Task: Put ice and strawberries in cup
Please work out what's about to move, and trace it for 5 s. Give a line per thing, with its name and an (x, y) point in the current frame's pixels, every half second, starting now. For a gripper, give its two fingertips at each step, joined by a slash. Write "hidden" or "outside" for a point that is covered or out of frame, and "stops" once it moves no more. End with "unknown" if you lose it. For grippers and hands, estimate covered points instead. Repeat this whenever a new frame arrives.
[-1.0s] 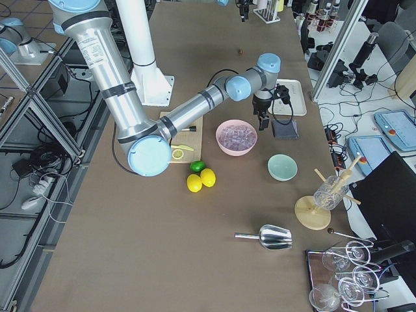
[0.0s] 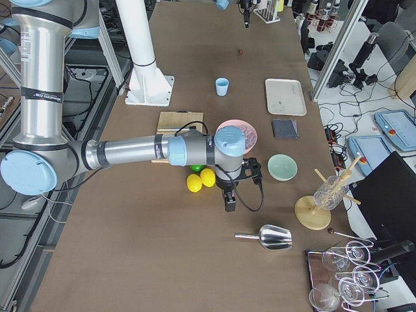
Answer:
small red strawberry: (240, 51) (240, 51) (240, 51) (240, 51) (240, 51) (240, 51) (240, 50) (235, 57) (230, 64) hidden hidden
robot's left gripper: (246, 25)/(245, 30) (242, 39)/(242, 45) (243, 44)/(242, 50) (242, 46)/(241, 51) (240, 48)/(239, 53) (239, 49)/(238, 53) (239, 49)/(239, 51) (238, 55)/(238, 56) (227, 66)/(227, 67) (220, 73)/(221, 73) (220, 74)/(221, 74)

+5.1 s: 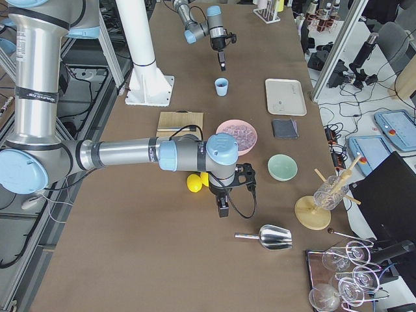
robot's left gripper: (220, 74)/(221, 74) (223, 69)/(224, 69) (237, 48)/(237, 50) (245, 24)/(245, 28) outside/(247, 4) outside outside stops

